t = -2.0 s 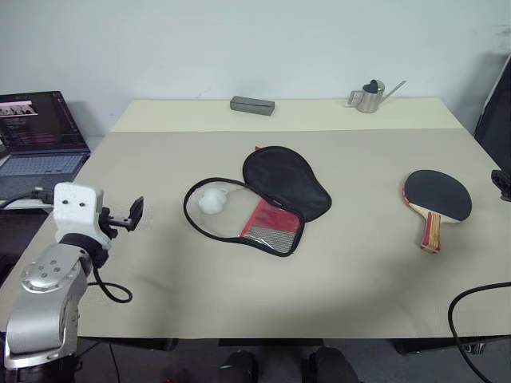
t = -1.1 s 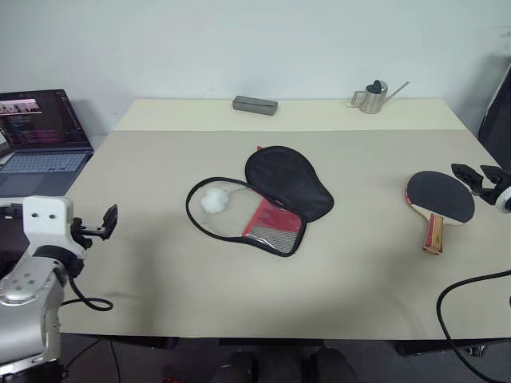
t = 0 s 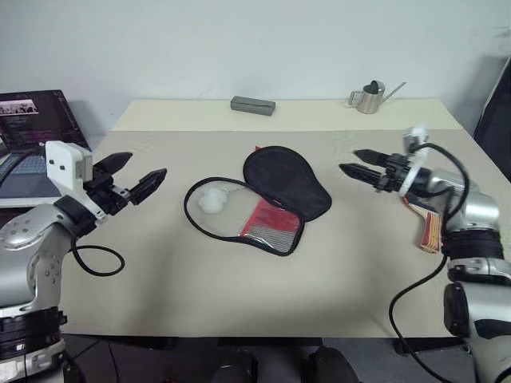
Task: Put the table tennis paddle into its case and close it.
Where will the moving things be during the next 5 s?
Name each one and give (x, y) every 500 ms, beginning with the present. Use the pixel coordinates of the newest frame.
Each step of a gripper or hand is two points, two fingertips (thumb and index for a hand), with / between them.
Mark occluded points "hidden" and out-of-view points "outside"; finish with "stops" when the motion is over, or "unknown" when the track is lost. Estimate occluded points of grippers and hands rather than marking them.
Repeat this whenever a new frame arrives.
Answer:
red and black paddle case: (261, 202) (259, 202) (259, 202) (257, 202) (255, 201) (279, 185) (305, 196) (310, 198) stops
table tennis paddle: (437, 204) (434, 203) (432, 202) (431, 202) (427, 200) (436, 204) stops
white plush zipper charm: (213, 201) (210, 201) (210, 201) (208, 201) (206, 201) (231, 184) (252, 177) stops
left gripper: (167, 169)/(133, 153) (181, 181)/(150, 166) (192, 181)/(164, 164) (207, 186)/(182, 168) (212, 199)/(191, 177) (224, 207)/(204, 183) (249, 215)/(233, 188) (255, 217)/(240, 189) (255, 219)/(239, 191) (260, 219)/(246, 191) (267, 223)/(258, 191)
right gripper: (339, 165)/(353, 152) (307, 176)/(325, 165) (300, 188)/(319, 176) (304, 191)/(312, 185) (304, 194)/(308, 190) (327, 188)/(330, 184) (354, 203)/(357, 200) (360, 203)/(363, 199) (358, 200)/(370, 196) (382, 177)/(409, 157) (401, 205)/(430, 189)

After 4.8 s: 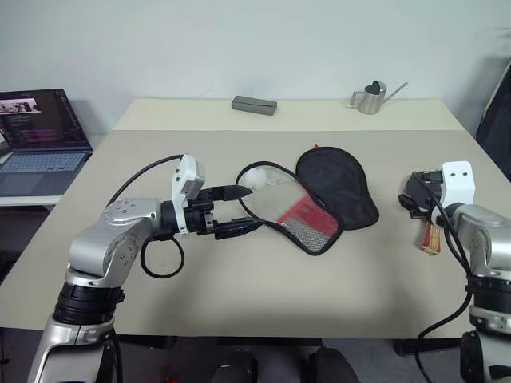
table tennis paddle: (438, 205) (438, 205) (433, 205) (423, 200) (401, 172) (356, 162) (330, 172) (327, 177) stops
left gripper: (264, 222)/(253, 191) (272, 226)/(266, 190) (276, 227)/(271, 189) (269, 223)/(262, 187) (246, 217)/(235, 185) (232, 214)/(218, 184) (232, 213)/(217, 184) (234, 213)/(218, 184) (230, 214)/(213, 188) (221, 216)/(203, 194) (213, 219)/(192, 201)
right gripper: (399, 197)/(428, 179) (405, 217)/(434, 204) (406, 223)/(430, 215) (408, 219)/(425, 214) (395, 196)/(409, 191) (358, 188)/(370, 182) (336, 193)/(347, 188) (333, 196)/(345, 190) (334, 197)/(348, 187) (338, 198)/(354, 183) (341, 199)/(359, 179)

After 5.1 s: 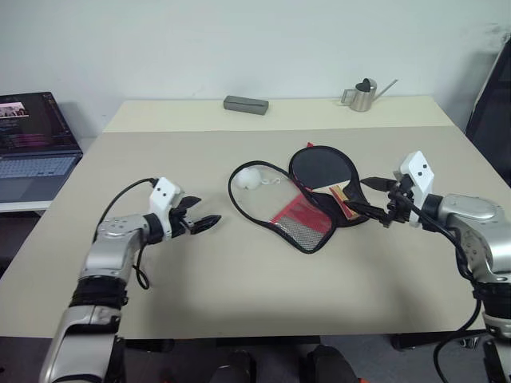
red and black paddle case: (302, 196) (303, 196) (307, 194) (312, 191) (317, 188) (327, 180) (331, 180) (330, 184) (329, 184) (328, 183) (325, 183)
left gripper: (221, 216)/(201, 199) (243, 216)/(226, 199) (261, 214)/(245, 195) (279, 211)/(263, 189) (296, 208)/(280, 184) (332, 214)/(317, 186) (347, 208)/(332, 180) (321, 197)/(306, 171) (282, 192)/(266, 165) (267, 188)/(249, 161) (268, 188)/(250, 161)
right gripper: (343, 202)/(360, 180) (363, 195)/(377, 168) (372, 188)/(384, 160) (378, 182)/(389, 152) (384, 176)/(394, 144) (402, 179)/(413, 147) (404, 178)/(417, 147) (386, 168)/(404, 146) (364, 168)/(386, 157) (350, 177)/(374, 173) (339, 187)/(364, 185)

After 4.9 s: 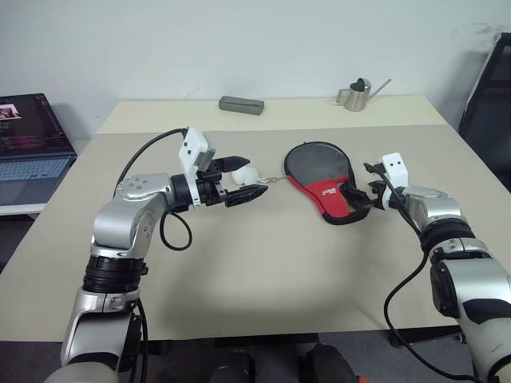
red and black paddle case: (326, 183) (321, 182) (325, 190) (329, 199) (338, 217) (349, 241) (357, 258) (362, 265) (366, 272) (367, 275) (361, 275)
table tennis paddle: (323, 177) (319, 177) (323, 185) (328, 192) (337, 209) (348, 233) (356, 249) (360, 256) (363, 262) (365, 265) (360, 265)
white plush zipper charm: (246, 176) (242, 176) (247, 175) (252, 175) (263, 179) (281, 187) (292, 196) (296, 200) (299, 204) stops
left gripper: (268, 188)/(250, 161) (269, 188)/(252, 162) (259, 221)/(248, 190) (250, 253)/(244, 218) (248, 283)/(249, 243) (254, 299)/(260, 255) (256, 302)/(264, 258) stops
right gripper: (340, 188)/(367, 184) (335, 186)/(349, 190) (337, 198)/(347, 203) (338, 211)/(346, 216) (348, 233)/(353, 239) (361, 262)/(366, 270) (370, 282)/(375, 292) (374, 291)/(378, 301) (377, 300)/(382, 309) (378, 303)/(383, 312) (373, 299)/(382, 307)

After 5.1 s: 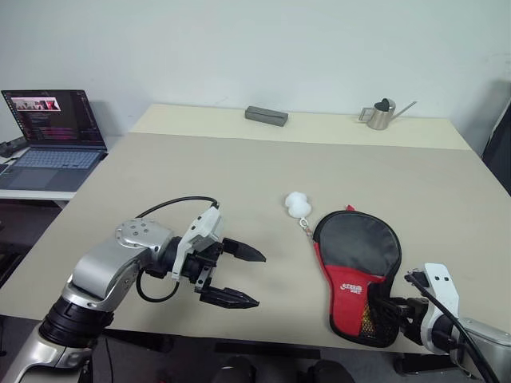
red and black paddle case: (359, 274) (366, 270) (362, 268) (359, 266) (359, 266) (357, 266) (353, 265) (352, 265) stops
table tennis paddle: (359, 265) (363, 260) (359, 258) (357, 257) (357, 257) (355, 257) (351, 256) stops
white plush zipper charm: (298, 205) (298, 203) (293, 202) (291, 202) stops
left gripper: (259, 303)/(267, 260) (262, 302)/(268, 259) (263, 300)/(268, 258) (266, 284)/(266, 245) (263, 249)/(251, 215) (259, 232)/(241, 205) (280, 204)/(262, 182) (295, 204)/(276, 184) (301, 210)/(282, 190) (296, 207)/(289, 201) (294, 208)/(287, 201)
right gripper: (371, 298)/(382, 306) (382, 278)/(398, 286) (373, 257)/(397, 254) (351, 224)/(378, 208) (332, 243)/(347, 217) (323, 252)/(337, 230) (319, 246)/(336, 223) (318, 244)/(336, 221) (318, 243)/(336, 221) (318, 242)/(336, 221) (315, 240)/(335, 219)

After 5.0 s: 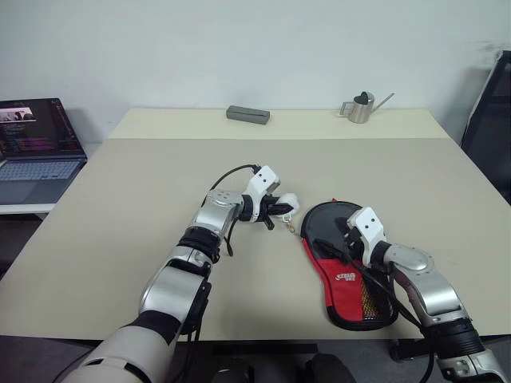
red and black paddle case: (349, 264) (347, 265) (346, 266) (347, 268) (352, 273) (357, 280) (359, 282) (359, 282) (354, 278) (347, 271) (353, 271)
table tennis paddle: (347, 255) (346, 256) (344, 258) (346, 260) (351, 265) (357, 272) (358, 273) (358, 273) (353, 270) (345, 263) (352, 263)
white plush zipper charm: (287, 204) (291, 199) (292, 198) (288, 197) (295, 192) (309, 185) (314, 179) (319, 184) (315, 198) (305, 195) (311, 193)
left gripper: (294, 208)/(287, 201) (296, 202)/(291, 195) (297, 201)/(291, 194) (294, 200)/(289, 193) (302, 196)/(296, 189) (315, 188)/(309, 181) (320, 181)/(314, 176) (328, 187)/(319, 177) (348, 176)/(323, 158) (286, 155)/(266, 132) (285, 197)/(271, 170)
right gripper: (315, 240)/(335, 219) (311, 245)/(331, 224) (309, 248)/(330, 228) (310, 250)/(333, 231) (316, 257)/(340, 239) (323, 265)/(349, 249) (325, 268)/(351, 252) (325, 268)/(351, 252) (319, 266)/(345, 249) (310, 258)/(332, 237) (330, 256)/(349, 235)
human hand: outside outside outside outside outside (73, 128)/(92, 172) (88, 135)/(116, 172) (94, 155)/(127, 192) (5, 122)/(58, 169) outside outside

